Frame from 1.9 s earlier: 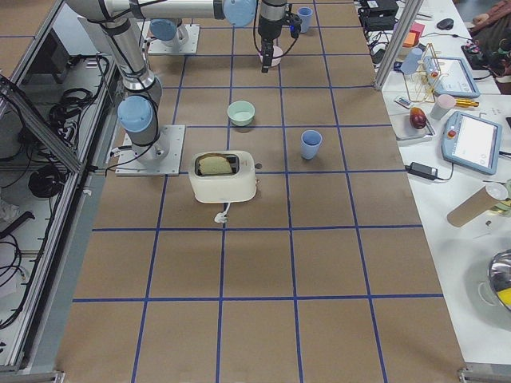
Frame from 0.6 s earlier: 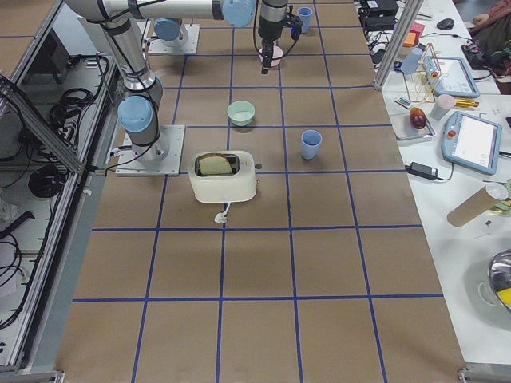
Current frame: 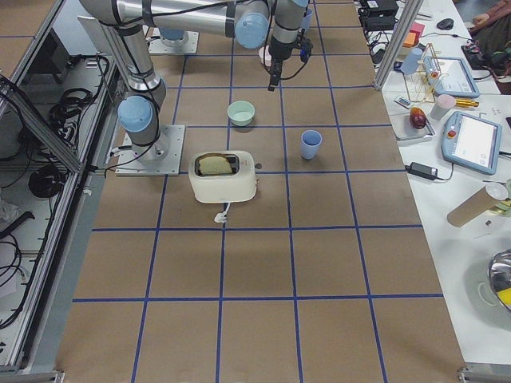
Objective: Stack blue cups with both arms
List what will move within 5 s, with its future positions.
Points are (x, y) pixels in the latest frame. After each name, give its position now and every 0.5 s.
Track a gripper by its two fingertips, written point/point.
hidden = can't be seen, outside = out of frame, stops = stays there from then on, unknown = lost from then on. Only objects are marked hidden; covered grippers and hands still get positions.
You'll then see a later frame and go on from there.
blue cup: (311, 144) (311, 144) (311, 144) (310, 145) (310, 145) (308, 146) (306, 141) (304, 134) (299, 122) (288, 94) (277, 68)
blue cup: (304, 20) (306, 19) (308, 18) (308, 22) (301, 41) (277, 63) hidden hidden hidden hidden (260, 77)
right gripper: (271, 90)/(274, 85) (289, 112)/(289, 105) (307, 133)/(303, 125) (320, 151)/(314, 141) (317, 155)/(312, 144) (313, 152)/(311, 145) (311, 145)/(309, 140) (309, 138)/(308, 133) (304, 125)/(303, 120) (293, 97)/(292, 92) (281, 70)/(281, 65)
left gripper: outside outside outside (308, 22)/(309, 16) (303, 41)/(303, 35) (279, 63)/(279, 58) (270, 69)/(270, 64) (266, 70)/(267, 64) (263, 70)/(264, 65) outside outside

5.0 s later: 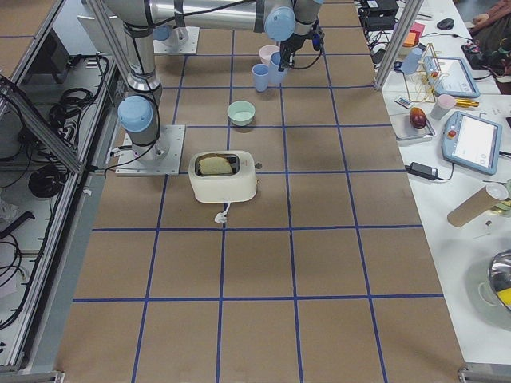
blue cup: (277, 69) (270, 60) (264, 51) (263, 56) (263, 58) (263, 61) (262, 65) (260, 69) stops
right gripper: (282, 71)/(281, 65) (274, 61)/(274, 56) (267, 52)/(267, 47) (266, 57)/(266, 52) (266, 59)/(266, 54) (272, 63)/(272, 57) (278, 67)/(279, 61) (285, 72)/(286, 65) (281, 73)/(283, 66) (276, 73)/(278, 67) (274, 72)/(276, 66)

